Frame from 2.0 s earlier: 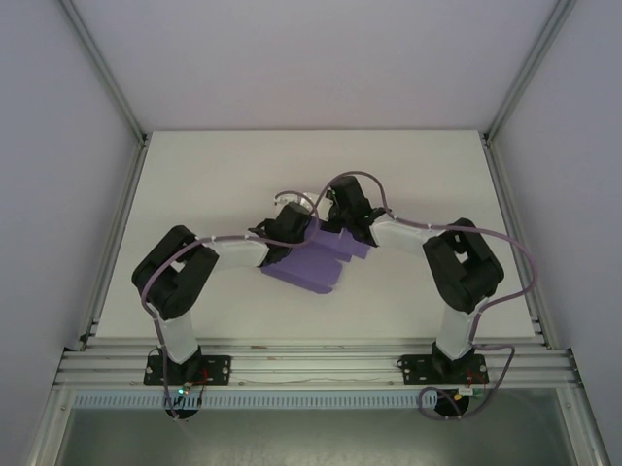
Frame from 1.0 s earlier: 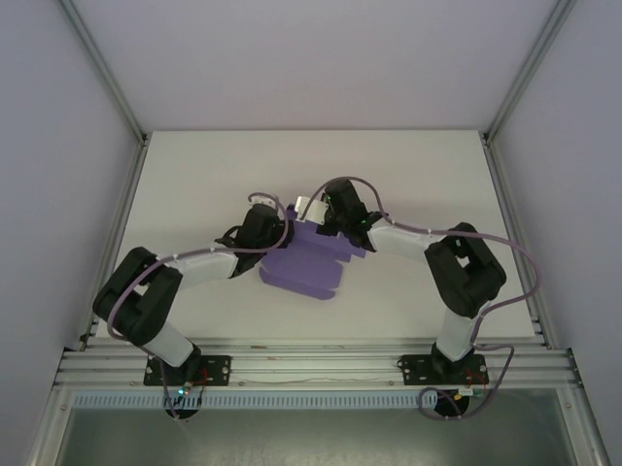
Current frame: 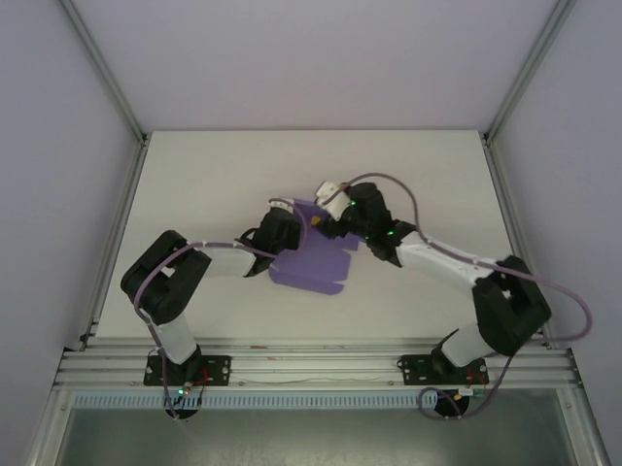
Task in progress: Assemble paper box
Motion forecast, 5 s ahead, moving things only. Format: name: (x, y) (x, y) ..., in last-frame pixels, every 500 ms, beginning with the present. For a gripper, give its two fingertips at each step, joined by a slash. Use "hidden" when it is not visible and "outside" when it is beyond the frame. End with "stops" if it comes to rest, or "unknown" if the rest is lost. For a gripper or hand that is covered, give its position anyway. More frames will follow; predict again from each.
purple paper box: (313, 247) (328, 247) (328, 247) (329, 247) (329, 247) (329, 246) (336, 241) (331, 238) (325, 235) (319, 235) (314, 234)
robot's left gripper: (292, 220)/(293, 220) (305, 221)/(306, 222) (309, 220)/(310, 221) (305, 220)/(311, 223) (300, 208)/(310, 211) (311, 206)/(312, 206) (299, 209)/(311, 210) (299, 213)/(309, 215) (302, 212)/(304, 212) (288, 202)/(290, 202) (283, 210)/(284, 210)
robot's right gripper: (313, 218)/(326, 191) (323, 180)/(323, 179) (307, 202)/(307, 201) (305, 206)/(305, 206) (305, 206)/(305, 206) (307, 201)/(307, 201) (307, 201)/(307, 200) (305, 203)/(306, 203) (314, 199)/(331, 192) (353, 201)/(386, 190) (337, 211)/(366, 198)

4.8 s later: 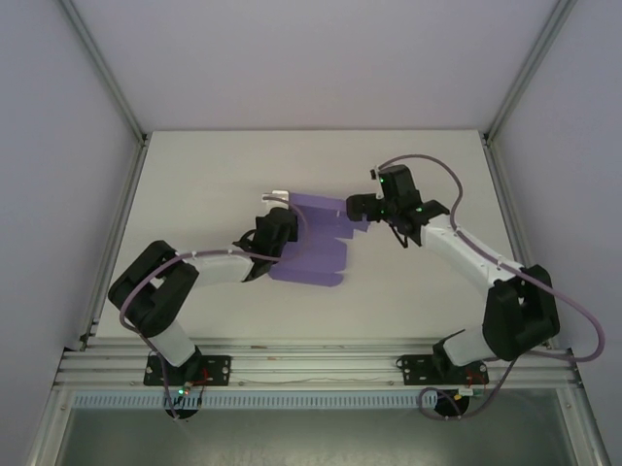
purple paper box: (315, 237) (312, 231) (305, 223) (305, 229) (304, 231) (306, 229) (308, 226) (310, 223) stops
robot's left gripper: (284, 208)/(286, 208) (284, 209)/(286, 209) (277, 202)/(278, 202) (285, 207)/(287, 207) (280, 208)/(281, 208) (279, 203)/(281, 203) (285, 201)/(286, 201) (280, 200)/(281, 200) stops
robot's right gripper: (348, 208)/(379, 196) (337, 208)/(365, 194) (350, 207)/(378, 194) (337, 201)/(353, 196) (348, 194)/(372, 183) (335, 210)/(356, 196) (322, 206)/(350, 195) (342, 203)/(375, 197) (358, 218)/(390, 216) (338, 208)/(365, 203) (320, 204)/(349, 197)

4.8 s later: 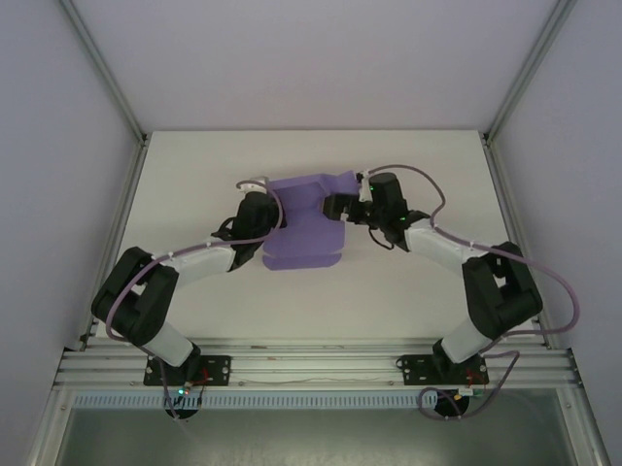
purple paper box: (307, 219) (306, 221) (306, 223) (306, 224) (307, 223) (308, 222) (317, 210) (319, 207) (311, 218) (304, 247) (307, 268)
robot's left gripper: (278, 199)/(279, 199) (278, 200)/(279, 200) (278, 201)/(279, 201) (278, 202)/(279, 202) (280, 202)/(281, 202) (282, 203)/(283, 203) (282, 194)/(283, 193) (280, 197)/(282, 196) (280, 197)/(282, 197) (301, 210)/(302, 211) (306, 242)/(307, 243)
robot's right gripper: (321, 209)/(347, 202) (336, 204)/(368, 196) (384, 184)/(414, 181) (346, 214)/(360, 199) (331, 223)/(339, 207) (323, 207)/(331, 199) (331, 182)/(332, 181) (326, 185)/(339, 180) (324, 192)/(354, 176) (375, 192)/(410, 187) (383, 207)/(418, 203)

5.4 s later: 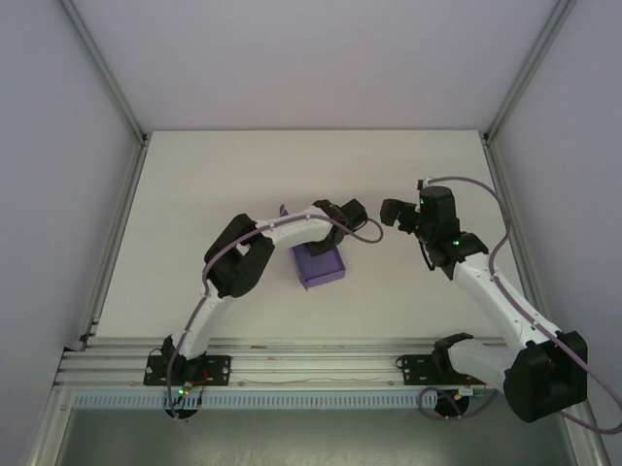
purple paper box: (314, 256) (315, 258) (315, 257) (315, 257) (297, 234) (304, 229) (311, 224) (314, 220) (313, 220) (312, 218) (313, 214)
robot's left gripper: (310, 233)/(310, 234) (317, 208)/(322, 239) (280, 167)/(309, 192) (219, 225)/(254, 226) (208, 219)/(244, 216) (214, 221)/(250, 216) (252, 228)/(281, 224) (276, 236)/(297, 235) (283, 236)/(300, 236) stops
robot's right gripper: (383, 208)/(418, 205) (391, 211)/(426, 207) (360, 207)/(380, 193) (315, 233)/(317, 215) (319, 231)/(319, 230) (332, 242)/(336, 241) (335, 224)/(348, 222) (338, 226)/(343, 225) (333, 228)/(335, 228) stops

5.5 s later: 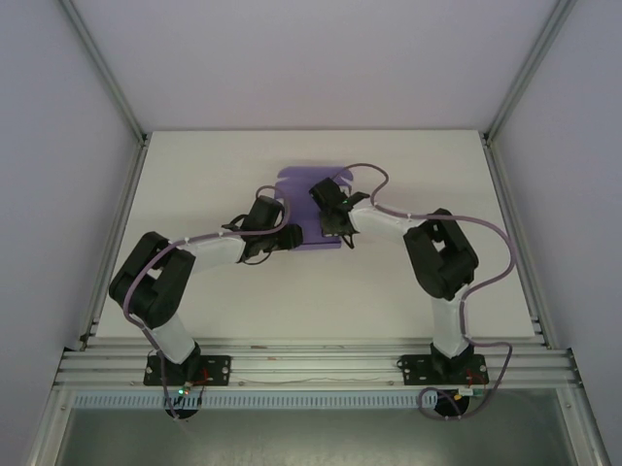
purple paper box: (314, 209) (324, 213) (327, 214) (328, 215) (327, 213) (327, 212) (328, 211) (329, 210) (328, 203) (326, 198) (324, 203)
robot's left gripper: (288, 234)/(301, 233) (291, 231)/(304, 230) (292, 232)/(306, 231) (302, 228)/(316, 228) (300, 229)/(315, 230) (275, 197)/(307, 203) (287, 161)/(308, 182) (303, 182)/(304, 182) (305, 175)/(305, 176) (307, 172)/(308, 172) (307, 189)/(307, 189)
robot's right gripper: (332, 228)/(333, 228) (343, 229)/(343, 229) (345, 238)/(351, 236) (348, 237)/(350, 236) (341, 239)/(358, 234) (343, 210)/(374, 197) (351, 192)/(362, 179) (355, 194)/(356, 193) (354, 184)/(354, 183) (347, 181)/(348, 181) (345, 195)/(346, 195)

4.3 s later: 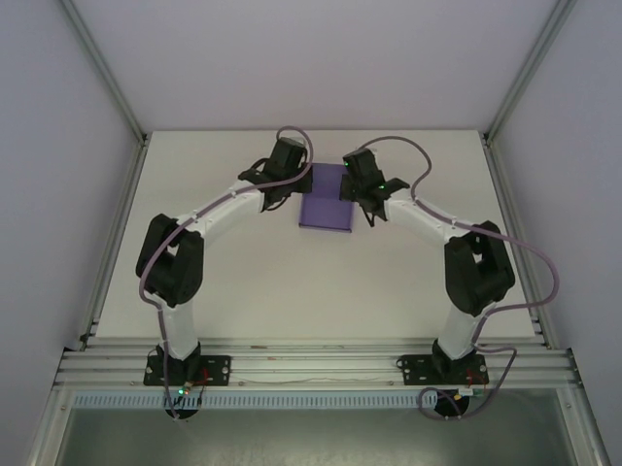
purple paper box: (327, 198) (325, 198) (324, 211) (316, 220) (308, 224) (309, 220) (310, 219) (311, 217) (312, 217) (310, 215) (323, 201)
robot's left gripper: (305, 172)/(306, 172) (307, 184)/(308, 184) (298, 201)/(312, 200) (264, 201)/(297, 194) (270, 214)/(293, 205) (278, 221)/(295, 213) (285, 218)/(297, 214) (286, 217)/(290, 214) (285, 216)/(288, 215) (284, 215)/(288, 213) (295, 186)/(321, 205)
robot's right gripper: (347, 183)/(348, 183) (346, 192)/(346, 192) (344, 201)/(344, 201) (336, 208)/(336, 208) (327, 215)/(330, 214) (328, 236)/(341, 230) (337, 235)/(369, 224) (334, 203)/(357, 205) (320, 210)/(336, 217) (319, 207)/(324, 211) (330, 196)/(336, 203)

